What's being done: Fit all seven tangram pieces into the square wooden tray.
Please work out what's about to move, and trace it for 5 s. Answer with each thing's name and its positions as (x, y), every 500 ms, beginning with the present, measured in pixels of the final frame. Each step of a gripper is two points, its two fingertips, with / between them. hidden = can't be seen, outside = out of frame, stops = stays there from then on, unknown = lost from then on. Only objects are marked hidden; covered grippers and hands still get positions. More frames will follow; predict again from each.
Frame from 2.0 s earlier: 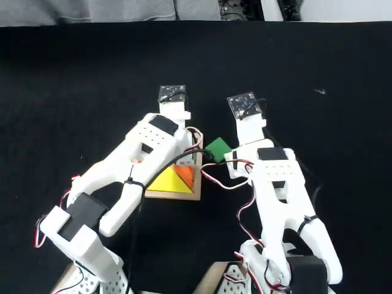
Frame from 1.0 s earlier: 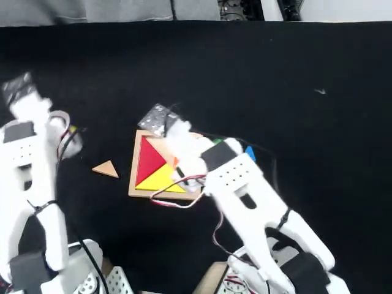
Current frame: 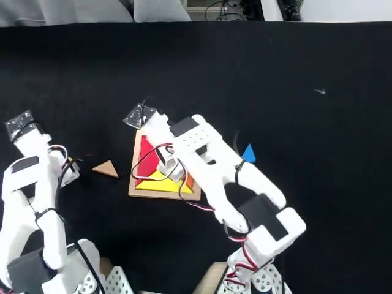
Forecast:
right gripper: (176, 175)/(189, 165) (179, 170)/(192, 161) (180, 167)/(193, 158) (179, 172)/(192, 162) (178, 172)/(191, 163) (178, 173)/(191, 163) (179, 173)/(191, 163) (180, 170)/(193, 161) stops

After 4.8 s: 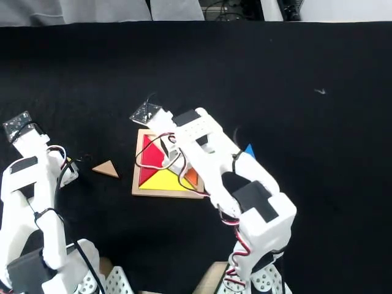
orange parallelogram: (188, 168) (189, 166) (213, 171) (225, 184) (231, 180) (221, 190) stops
right gripper: (181, 171)/(193, 162) (182, 168)/(195, 159) (207, 171)/(220, 163) (218, 184)/(231, 176) (225, 183)/(238, 175) (214, 191)/(228, 183) (211, 196)/(224, 186) stops

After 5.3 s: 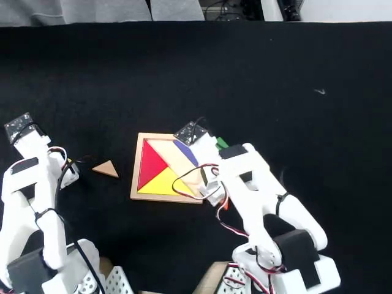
orange parallelogram: (220, 191) (217, 192) (225, 188) (232, 184) (235, 182) (235, 182) (234, 182) (234, 181) (234, 179) hidden (232, 186)
right gripper: (213, 197)/(225, 187) (209, 200)/(222, 189) (218, 193)/(230, 183) (226, 186)/(239, 178) (229, 184)/(242, 176) (228, 185)/(241, 176) (227, 186)/(240, 177) (227, 184)/(240, 175) (227, 183)/(240, 174) (224, 189)/(239, 178) (224, 190)/(239, 178)

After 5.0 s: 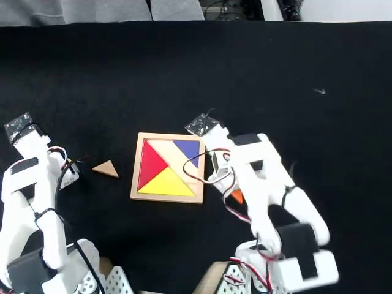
orange parallelogram: (232, 186) hidden hidden (229, 183) (228, 180) (227, 176) (218, 173) (208, 170) (191, 176) stops
right gripper: (224, 190)/(239, 178) (223, 198)/(237, 184) (224, 195)/(237, 183) (226, 190)/(237, 180) (225, 186)/(236, 176) (223, 183)/(235, 173) (213, 179)/(226, 171) (202, 175)/(216, 170) (184, 175)/(198, 174) stops

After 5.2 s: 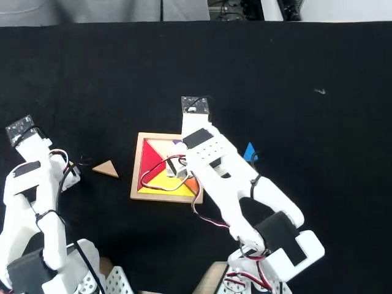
left gripper: (71, 180)/(78, 176) (71, 180)/(78, 176) (71, 180)/(78, 176) (71, 180)/(78, 176) (71, 181)/(78, 176) (66, 187)/(73, 182) (41, 206)/(46, 199) (35, 214)/(40, 207) (32, 218)/(37, 211) stops
right gripper: (181, 176)/(197, 175) (178, 166)/(192, 164) (176, 163)/(188, 160) (179, 156)/(190, 153) (208, 151)/(219, 148) (202, 162)/(212, 157) (147, 175)/(158, 164) (119, 180)/(128, 165) (102, 182)/(110, 165) (103, 174)/(109, 162) (115, 166)/(119, 155)

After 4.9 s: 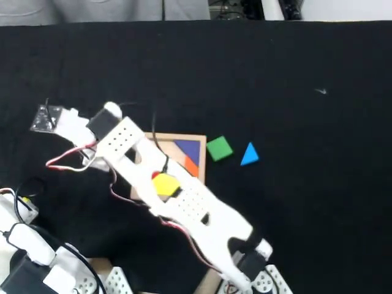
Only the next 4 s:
right gripper: (104, 164)/(110, 152) (158, 178)/(155, 168) (184, 179)/(177, 169) (182, 174)/(176, 165) (180, 171)/(174, 162) (187, 168)/(175, 153) (174, 152)/(181, 141) (172, 159)/(181, 151) (176, 160)/(184, 153)

